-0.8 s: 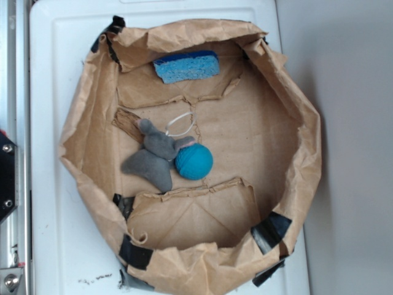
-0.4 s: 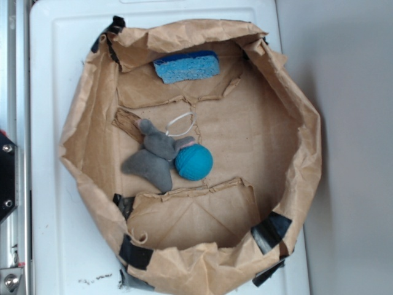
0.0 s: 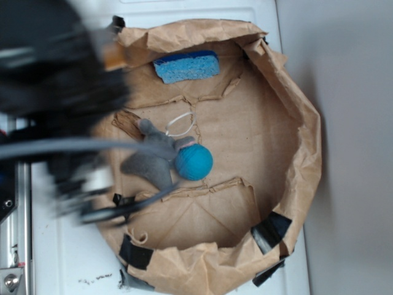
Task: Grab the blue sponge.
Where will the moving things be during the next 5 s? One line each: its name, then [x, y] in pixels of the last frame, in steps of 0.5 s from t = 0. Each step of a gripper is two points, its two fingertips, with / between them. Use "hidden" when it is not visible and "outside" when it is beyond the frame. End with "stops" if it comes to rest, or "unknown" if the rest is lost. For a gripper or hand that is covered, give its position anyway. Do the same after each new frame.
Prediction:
black robot gripper: [98, 178]/[114, 77] [121, 174]/[149, 79] [144, 171]/[184, 82] [156, 166]/[199, 83] [169, 143]/[202, 63] [185, 115]/[204, 39] [194, 100]/[206, 26] [195, 103]/[207, 31] [188, 118]/[207, 45] [191, 118]/[209, 44] [201, 104]/[214, 29]

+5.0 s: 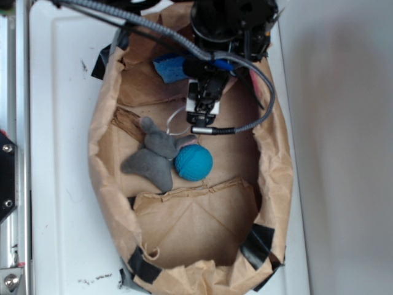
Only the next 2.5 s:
blue sponge: [187, 67] [187, 66] [185, 71] [181, 83] stops
black robot gripper: [201, 104]/[214, 29] [201, 104]/[213, 35] [203, 108]/[214, 42] [206, 115]/[217, 50] [199, 113]/[213, 46] [193, 112]/[210, 43]

